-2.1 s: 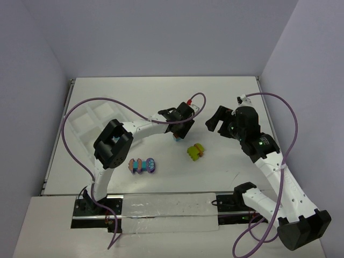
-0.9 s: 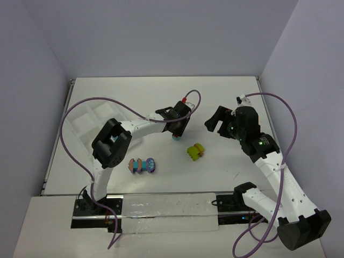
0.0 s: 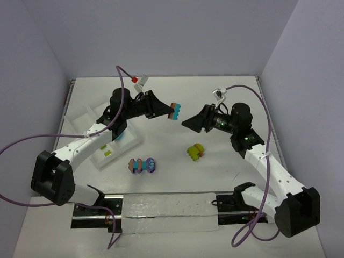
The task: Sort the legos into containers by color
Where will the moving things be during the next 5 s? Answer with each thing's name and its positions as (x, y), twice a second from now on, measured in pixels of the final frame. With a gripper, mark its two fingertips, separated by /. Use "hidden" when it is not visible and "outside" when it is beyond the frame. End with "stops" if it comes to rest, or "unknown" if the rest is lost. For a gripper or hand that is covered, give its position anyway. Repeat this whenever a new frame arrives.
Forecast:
robot's left gripper: (171, 110)/(173, 109) (172, 110)/(174, 109) (171, 109)/(173, 109) (171, 109)/(173, 109) (170, 110)/(172, 109) (169, 111)/(171, 110) (167, 110)/(169, 109) (166, 109)/(168, 108) stops
robot's right gripper: (182, 122)/(189, 120) (176, 118)/(179, 117) (173, 117)/(174, 117) (174, 117)/(175, 117) (174, 118)/(175, 117) (172, 119)/(173, 119) (169, 118)/(170, 118) (168, 120)/(168, 120) (167, 118)/(167, 117) (166, 115)/(167, 114) (167, 115)/(167, 114)

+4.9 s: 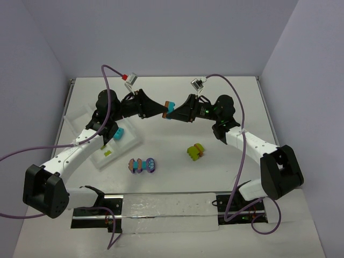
flat brown lego plate: (166, 110) (166, 109) (166, 109) (161, 106) hidden hidden hidden hidden hidden (104, 106) (104, 107)
long teal lego brick: (170, 111) (170, 110) (170, 110) (173, 110) (177, 111) (184, 112) (189, 113) (193, 113) (197, 113) stops
robot's left gripper: (165, 109)/(167, 108) (165, 108)/(168, 108) (167, 108)/(168, 107) (162, 105)/(163, 104) (155, 104)/(156, 103) (123, 112)/(128, 110) (105, 124)/(110, 121) (102, 112)/(107, 109) (102, 109)/(107, 106) stops
robot's right gripper: (167, 115)/(167, 114) (167, 114)/(167, 114) (167, 114)/(167, 114) (172, 113)/(172, 113) (172, 114)/(172, 115) (182, 115)/(187, 115) (183, 117)/(188, 118) (183, 119)/(188, 119) (191, 119)/(196, 119) (195, 118)/(201, 118) (194, 119)/(200, 120)

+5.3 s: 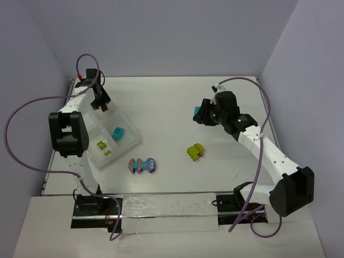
long teal lego brick: (197, 113) (172, 119) (146, 124) (129, 125) (121, 128) (124, 134) stops
wide lime green lego brick: (192, 154) (192, 154) (192, 154) (192, 154) (192, 154) (192, 154) (192, 154) (192, 154) (190, 153) (183, 151) (182, 150)
lime green and brown lego stack: (198, 150) (198, 150) (198, 150) (198, 150) (198, 150) (198, 150) (198, 150) (198, 150) (196, 151) (190, 154) (188, 154)
robot's left gripper: (100, 108)/(107, 104) (94, 107)/(107, 98) (86, 102)/(100, 93) (85, 107)/(100, 97) (85, 107)/(99, 97) (84, 108)/(99, 98) (110, 128)/(126, 122) (132, 133)/(148, 129) stops
robot's right gripper: (194, 118)/(200, 119) (181, 123)/(187, 123) (144, 131)/(150, 129) (128, 130)/(134, 128) (120, 132)/(126, 129) (116, 128)/(128, 124) (173, 123)/(186, 121) (195, 143)/(210, 145) (186, 151)/(201, 153) (175, 152)/(190, 150) (185, 148)/(201, 146)

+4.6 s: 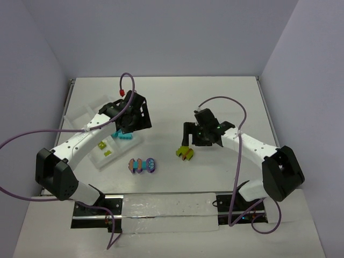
lime green and brown lego stack: (188, 154) (188, 154) (188, 154) (188, 154) (188, 154) (188, 154) (188, 154) (190, 153) (192, 152) (193, 151) (193, 150)
robot's left gripper: (133, 131)/(149, 127) (134, 131)/(150, 128) (136, 130)/(151, 126) (151, 137)/(167, 138) (169, 150)/(180, 155) (171, 152)/(181, 157) (172, 150)/(180, 155) (172, 148)/(183, 155) (174, 148)/(184, 155) (174, 147)/(186, 154) (178, 146)/(187, 152)
robot's right gripper: (182, 145)/(198, 145) (186, 153)/(200, 149) (183, 152)/(197, 146) (186, 144)/(201, 146) (203, 130)/(218, 137) (204, 132)/(219, 139) (203, 132)/(218, 139) (203, 132)/(217, 139) (202, 133)/(217, 139) (202, 133)/(216, 139) (214, 130)/(228, 137)

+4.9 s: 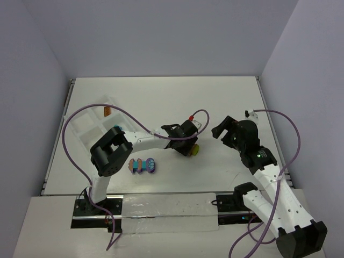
wide lime green lego brick: hidden hidden hidden hidden (187, 129) (186, 128) (186, 128) (186, 128) (186, 128) (183, 126) (171, 122)
lime green and brown lego stack: (193, 150) (193, 149) (193, 148) (193, 141) (193, 131) (193, 131) (193, 130) (193, 130) (193, 131) (198, 131) (202, 134)
robot's left gripper: (178, 146)/(187, 152) (181, 147)/(188, 152) (183, 147)/(186, 150) (179, 136)/(183, 137) (183, 135)/(187, 135) (183, 135)/(186, 135) (183, 134)/(187, 135) (182, 134)/(186, 135) (182, 134)/(186, 134) (172, 128)/(176, 128) (169, 127)/(173, 127)
robot's right gripper: (213, 129)/(227, 137) (214, 131)/(228, 139) (211, 132)/(225, 139) (198, 134)/(210, 140) (191, 124)/(201, 130) (189, 124)/(197, 128) (187, 126)/(194, 130) (188, 126)/(191, 128) (188, 126)/(192, 129) (195, 128)/(200, 131) (198, 130)/(203, 132)

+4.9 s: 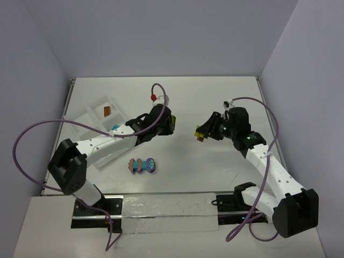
wide lime green lego brick: (173, 123) (165, 119) hidden hidden hidden (96, 155) stops
lime green and brown lego stack: (202, 134) (203, 137) (203, 137) (202, 137) (202, 136) (196, 132) (189, 127) (186, 123) (182, 119) (180, 116) (180, 116)
robot's left gripper: (169, 128)/(173, 128) (162, 125)/(166, 125) (122, 133)/(126, 131) (94, 150)/(97, 146) (91, 150)/(103, 137) (130, 123)/(145, 119) (162, 122)/(172, 120) (169, 124)/(175, 121) (172, 124)/(173, 121) (173, 121)/(174, 119) (175, 119)/(175, 116)
robot's right gripper: (197, 130)/(202, 132) (199, 134)/(204, 136) (199, 134)/(204, 135) (198, 133)/(203, 135) (198, 133)/(203, 135) (192, 128)/(197, 129) (183, 128)/(185, 128) (180, 122)/(182, 123) (178, 114)/(180, 117) (176, 111)/(178, 115) (175, 111)/(176, 114)

